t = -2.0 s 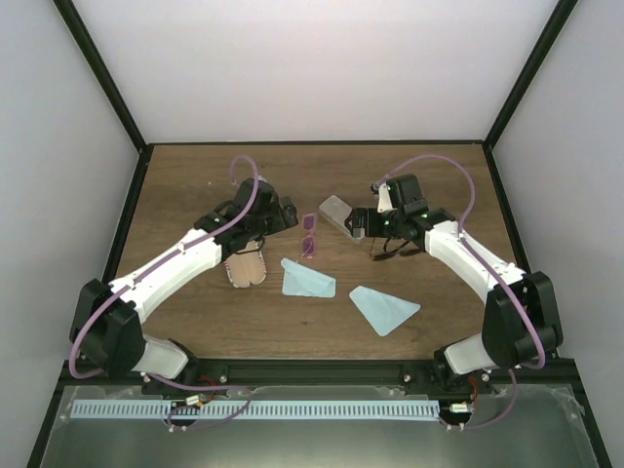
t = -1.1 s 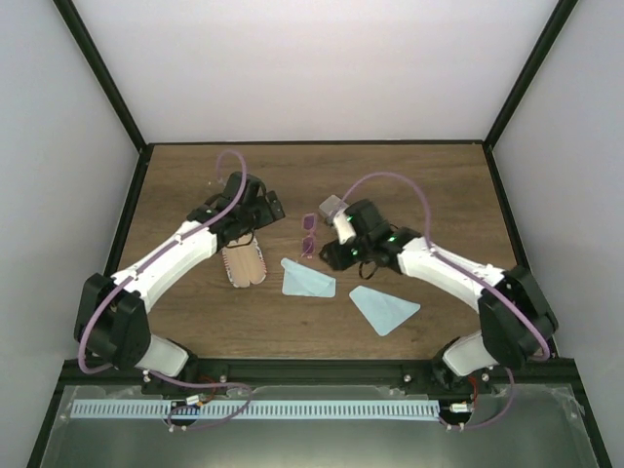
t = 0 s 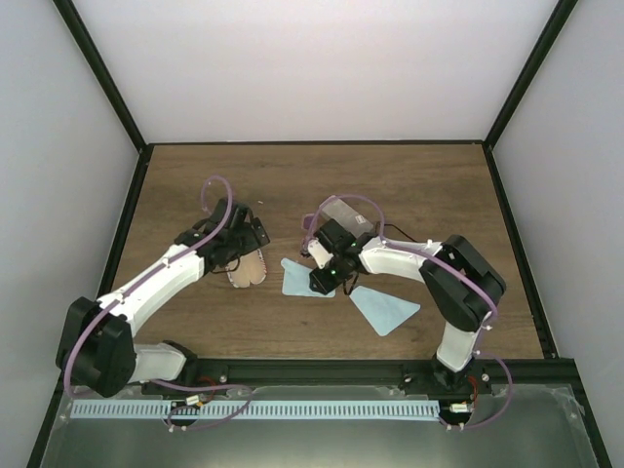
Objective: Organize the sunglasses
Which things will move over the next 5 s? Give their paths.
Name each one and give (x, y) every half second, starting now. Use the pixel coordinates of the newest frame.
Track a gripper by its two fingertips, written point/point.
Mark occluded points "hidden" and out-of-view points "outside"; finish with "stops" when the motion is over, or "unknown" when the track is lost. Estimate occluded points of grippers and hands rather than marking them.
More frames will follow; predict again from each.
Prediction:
right gripper: (322, 292)/(312, 282) (319, 289)/(309, 276) (318, 280)/(307, 268) (311, 286)/(301, 273) (312, 292)/(301, 279) (313, 297)/(301, 284) (312, 295)/(301, 282) stops

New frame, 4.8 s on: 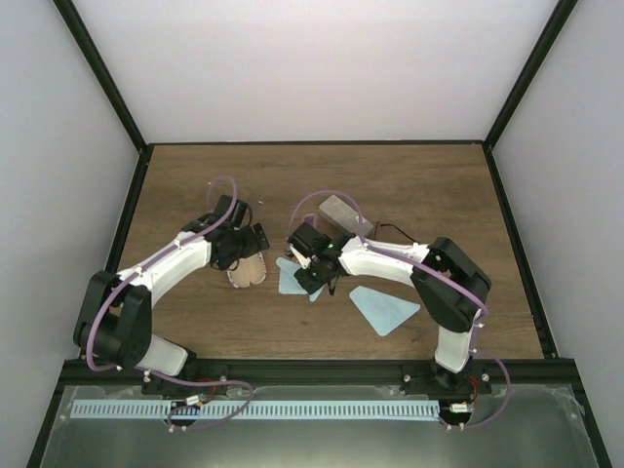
left gripper: (268, 248)/(261, 229) (269, 249)/(262, 230) (269, 249)/(262, 230) (269, 249)/(262, 231) (271, 250)/(265, 232) (282, 255)/(281, 237) (290, 274)/(297, 257) (283, 283)/(291, 269) (286, 290)/(293, 276) (290, 291)/(297, 277) (293, 292)/(300, 277)
right gripper: (309, 292)/(298, 279) (309, 296)/(298, 284) (308, 296)/(299, 285) (307, 292)/(300, 284) (305, 285)/(300, 279) (308, 281)/(304, 276) (311, 279)/(307, 274) (313, 276)/(309, 271) (314, 276)/(310, 271) (317, 277)/(313, 272) (320, 278)/(316, 273)

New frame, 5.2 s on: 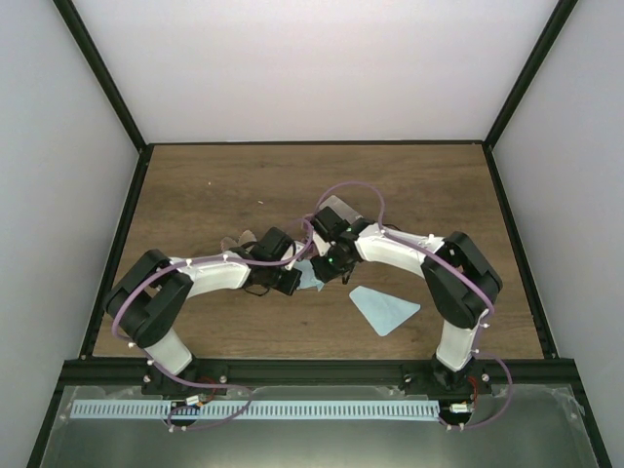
left gripper: (293, 292)/(300, 277) (293, 291)/(299, 278) (293, 289)/(296, 283) (293, 288)/(295, 284) (293, 288)/(295, 284) (292, 287)/(294, 283) (294, 283)/(297, 276) (296, 279)/(299, 270) (296, 278)/(300, 268) stops
right gripper: (321, 279)/(317, 274) (318, 280)/(314, 275) (319, 277)/(315, 272) (324, 271)/(320, 266) (330, 264)/(327, 259) (335, 260)/(332, 256) stops

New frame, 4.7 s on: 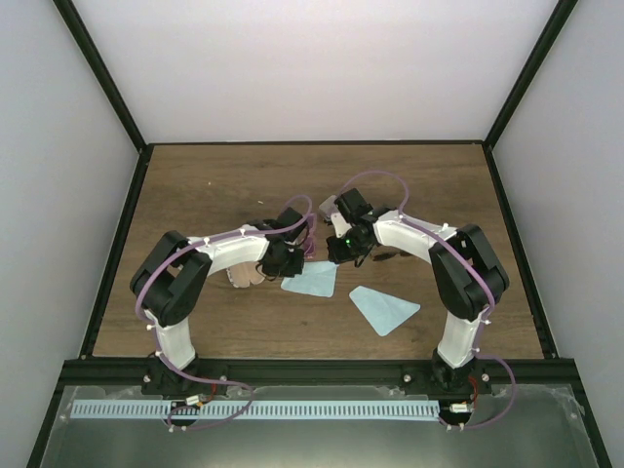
left gripper: (297, 274)/(301, 265) (297, 273)/(301, 265) (297, 270)/(301, 264) (298, 268)/(301, 262) (299, 263)/(302, 258) stops

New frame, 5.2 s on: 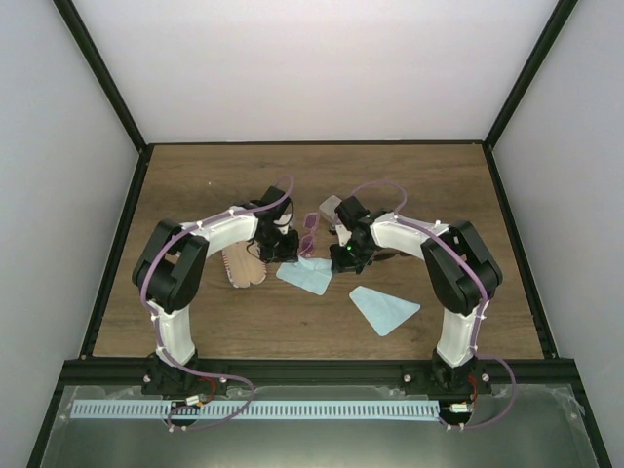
right gripper: (334, 273)/(331, 266) (335, 271)/(331, 263) (337, 265)/(332, 257) (337, 264)/(334, 259) (333, 266)/(331, 262) (333, 268)/(331, 263) (334, 268)/(331, 263) (334, 268)/(332, 263) (337, 270)/(334, 265) (340, 266)/(334, 260) (345, 265)/(333, 259)

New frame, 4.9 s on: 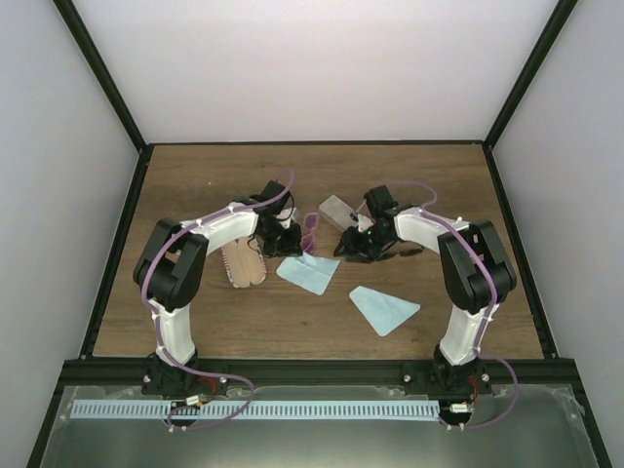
right gripper: (345, 260)/(333, 254) (344, 270)/(332, 262) (341, 269)/(330, 260) (340, 269)/(330, 260) (339, 268)/(331, 260) (338, 268)/(328, 259) (337, 267)/(328, 259) (337, 267)/(328, 259) (337, 265)/(331, 260) (338, 265)/(335, 262) (348, 269)/(345, 266)

